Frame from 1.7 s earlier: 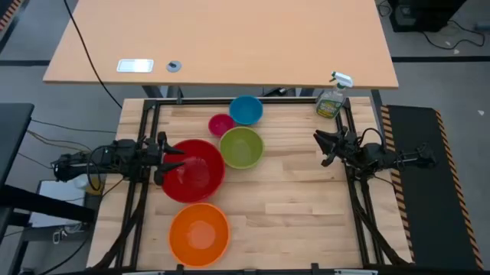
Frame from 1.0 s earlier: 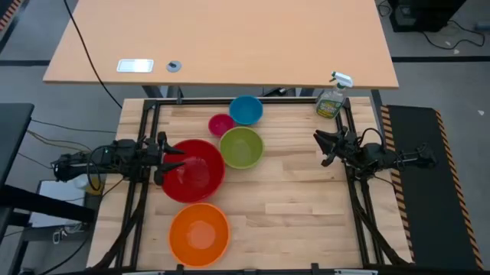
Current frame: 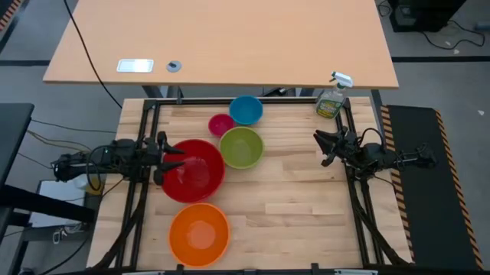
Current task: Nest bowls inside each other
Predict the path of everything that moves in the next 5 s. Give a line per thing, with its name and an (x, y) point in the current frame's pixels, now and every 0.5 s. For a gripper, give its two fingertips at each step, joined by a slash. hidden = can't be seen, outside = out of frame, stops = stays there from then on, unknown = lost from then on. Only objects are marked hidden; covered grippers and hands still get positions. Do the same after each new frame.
orange bowl: (199, 235) (199, 235) (199, 235) (199, 235) (199, 235) (199, 235) (200, 235) (205, 237) (212, 242) (207, 241) (198, 199)
robot's left gripper: (186, 152)/(185, 162) (184, 148)/(183, 158) (184, 146)/(183, 154) (190, 169)/(186, 177) (191, 177)/(187, 187) (190, 176)/(187, 186) (190, 176)/(186, 188) (190, 177)/(186, 188) (186, 180)/(180, 192) (180, 179)/(173, 191) (177, 171)/(171, 183)
robot's right gripper: (314, 134)/(316, 131) (320, 128)/(322, 125) (308, 132)/(309, 127) (245, 156)/(247, 151) (224, 193)/(226, 189) (220, 222)/(224, 213) (220, 222)/(227, 212) (224, 217)/(226, 215) (226, 215)/(226, 214) (219, 208)/(219, 207) (214, 171)/(215, 170)

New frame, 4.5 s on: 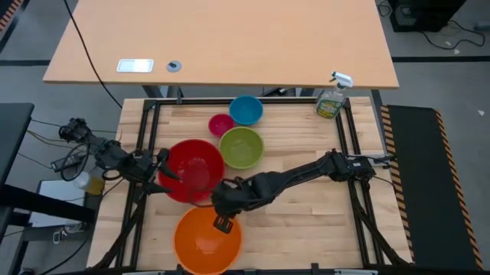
orange bowl: (207, 241) (198, 199) (185, 175) (191, 174) (196, 172) stops
robot's left gripper: (180, 179)/(173, 191) (177, 171)/(171, 183) (170, 137)/(170, 149) (163, 125)/(166, 137) (165, 130)/(168, 141) (170, 135)/(172, 147) (170, 136)/(173, 148) (171, 142)/(173, 154) stops
robot's right gripper: (219, 208)/(219, 207) (214, 171)/(215, 170) (203, 151)/(204, 150) (201, 146)/(202, 146) (207, 150)/(208, 148) (207, 152)/(211, 147) (214, 142)/(222, 133) (256, 154)/(263, 145) (259, 142)/(267, 135) (257, 143)/(265, 137) (258, 146)/(261, 143)

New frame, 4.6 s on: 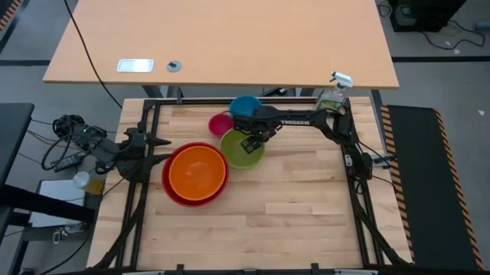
red bowl: (195, 174) (194, 175) (193, 176) (194, 176) (203, 175) (212, 174) stops
orange bowl: (198, 173) (196, 173) (195, 174) (196, 175) (205, 174) (213, 174) stops
green bowl: (243, 148) (242, 147) (241, 147) (238, 148) (227, 159) (215, 170) stops
robot's right gripper: (257, 145)/(264, 139) (257, 145)/(259, 144) (262, 134)/(263, 133) (250, 130)/(251, 129) (218, 149)/(218, 148) (219, 153)/(220, 151) (215, 157)/(219, 151) (209, 151)/(216, 147) (200, 151)/(208, 148) (200, 152)/(208, 149) (199, 154)/(206, 151)

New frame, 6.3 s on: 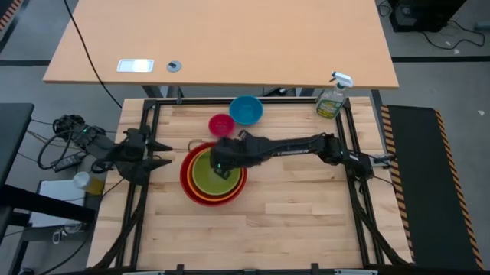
blue bowl: (246, 110) (246, 110) (246, 110) (246, 110) (246, 110) (246, 110) (246, 110) (251, 111) (245, 121) (226, 148) (218, 164)
robot's left gripper: (173, 149)/(172, 160) (173, 148)/(173, 160) (183, 157)/(183, 169) (189, 160)/(189, 173) (185, 152)/(187, 164) (186, 152)/(188, 164) (189, 146)/(192, 157) stops
robot's right gripper: (225, 154)/(230, 147) (228, 150)/(231, 142) (228, 147)/(231, 139) (233, 138)/(236, 130) (245, 129)/(247, 122) (252, 127)/(251, 119) (253, 127)/(252, 117) (256, 127)/(255, 125) (255, 133)/(255, 132) (224, 176)/(224, 173) (224, 183)/(224, 180)

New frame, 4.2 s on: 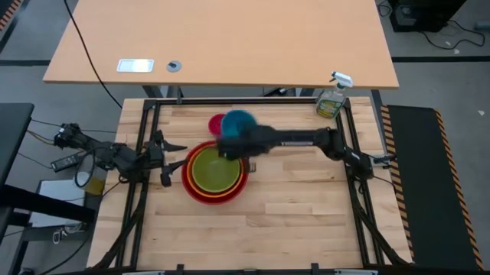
blue bowl: (238, 127) (218, 162) (218, 165) (218, 168) (218, 170) stops
robot's left gripper: (187, 148)/(190, 159) (187, 146)/(189, 158) (187, 146)/(189, 158) (187, 147)/(190, 158) (191, 159)/(191, 172) (192, 148)/(194, 159) (190, 142)/(193, 152) stops
robot's right gripper: (243, 148)/(243, 146) (224, 180)/(224, 178) (225, 187)/(224, 181) (231, 170)/(232, 162) (246, 142)/(247, 136) (244, 131)/(246, 126) (231, 133)/(233, 126) (227, 133)/(228, 127) (232, 137)/(233, 132) (243, 149)/(244, 145) (250, 149)/(251, 144)

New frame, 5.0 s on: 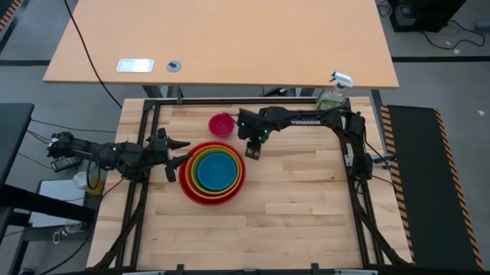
small pink bowl: (221, 125) (221, 125) (223, 125) (226, 128) (223, 122) (221, 122) (220, 122) (218, 123) (227, 136) (229, 140) (228, 141)
robot's right gripper: (250, 149)/(251, 144) (234, 128)/(239, 122) (227, 137)/(235, 127) (231, 137)/(236, 131) (233, 133)/(233, 133) (228, 129)/(228, 128) (223, 125)/(230, 117) (226, 128)/(233, 122) (229, 127)/(230, 126) (233, 125)/(233, 125) (232, 134)/(229, 127)

